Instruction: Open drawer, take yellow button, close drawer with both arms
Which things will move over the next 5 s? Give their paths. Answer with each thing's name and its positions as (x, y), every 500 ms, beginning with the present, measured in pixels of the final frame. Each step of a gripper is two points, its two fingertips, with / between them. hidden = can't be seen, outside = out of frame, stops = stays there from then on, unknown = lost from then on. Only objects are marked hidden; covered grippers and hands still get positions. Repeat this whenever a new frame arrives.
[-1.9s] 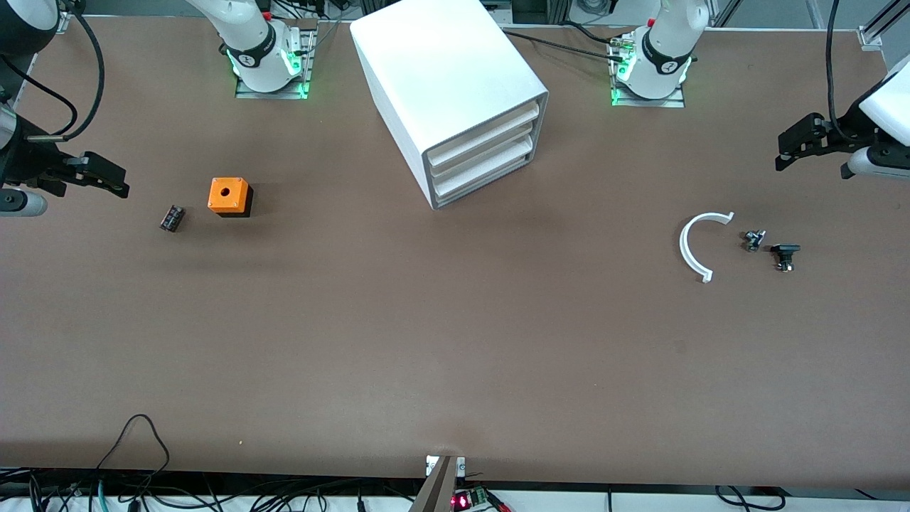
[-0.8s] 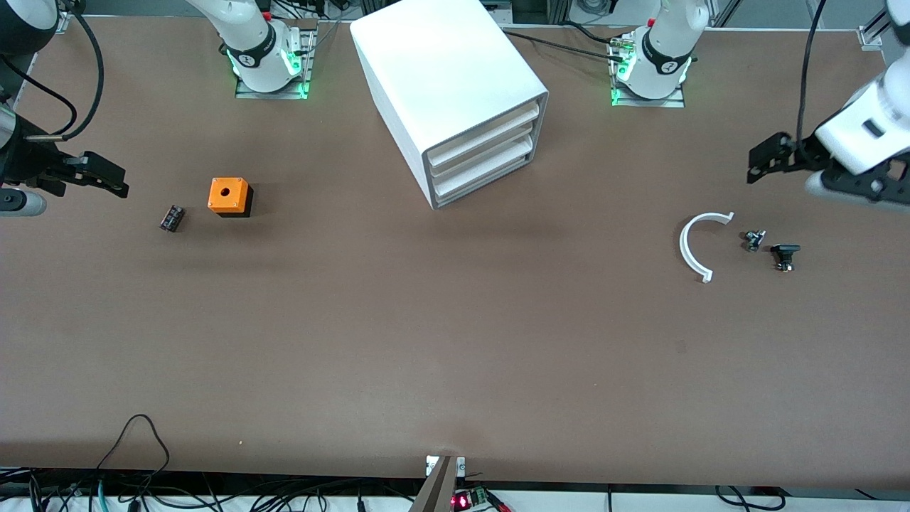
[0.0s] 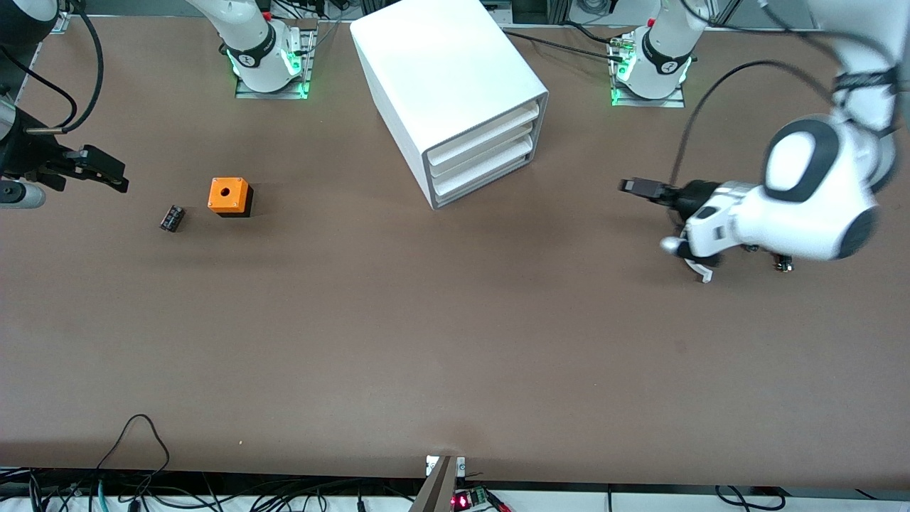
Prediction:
white drawer: (461, 91) (461, 91) (461, 91) (467, 102) (495, 143) (512, 169) stops
yellow push button with black body: hidden hidden hidden (483, 132) (510, 166) (527, 190) stops
robot's left gripper: (618, 184)/(647, 195) (537, 147)/(558, 160) (504, 124)/(524, 137) (506, 122)/(513, 127) (545, 174)/(550, 177) (578, 207)/(589, 212) (676, 228)/(709, 243) (768, 177)/(825, 185) (787, 164)/(849, 160) stops
robot's right gripper: (65, 186)/(123, 188) (67, 192)/(125, 193) (80, 199)/(136, 199) (110, 214)/(163, 213) (168, 217)/(217, 211) (189, 223)/(237, 215) (258, 231)/(304, 214) (380, 222)/(420, 189) (459, 201)/(474, 155) (495, 204)/(491, 159) (515, 221)/(508, 180)

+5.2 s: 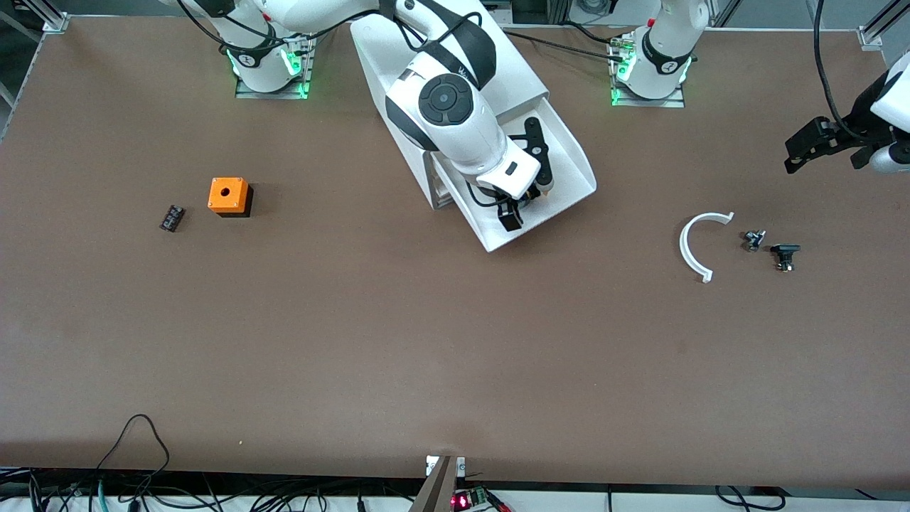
white drawer: (513, 172) (513, 172) (513, 172) (513, 172) (513, 172) (513, 172) (500, 151) (478, 117) (461, 91) stops
yellow push button with black body: (528, 193) (527, 193) (526, 190) (531, 184) (501, 193) (409, 248) (321, 273) (251, 272) (198, 270) (205, 267) (212, 264)
robot's left gripper: (790, 168)/(850, 164) (786, 169)/(847, 165) (785, 169)/(846, 166) (784, 174)/(845, 170) (727, 220)/(777, 215) (602, 259)/(639, 245) (542, 231)/(579, 221) (498, 177)/(538, 175) (489, 154)/(528, 154) (505, 179)/(545, 177) (622, 230)/(666, 225)
robot's right gripper: (517, 223)/(509, 183) (520, 213)/(512, 180) (519, 205)/(514, 190) (522, 201)/(517, 188) (492, 195)/(491, 179) (400, 251)/(408, 235) (255, 290)/(269, 280) (180, 275)/(194, 267) (189, 262)/(201, 255) (194, 261)/(214, 250) (188, 265)/(228, 250)

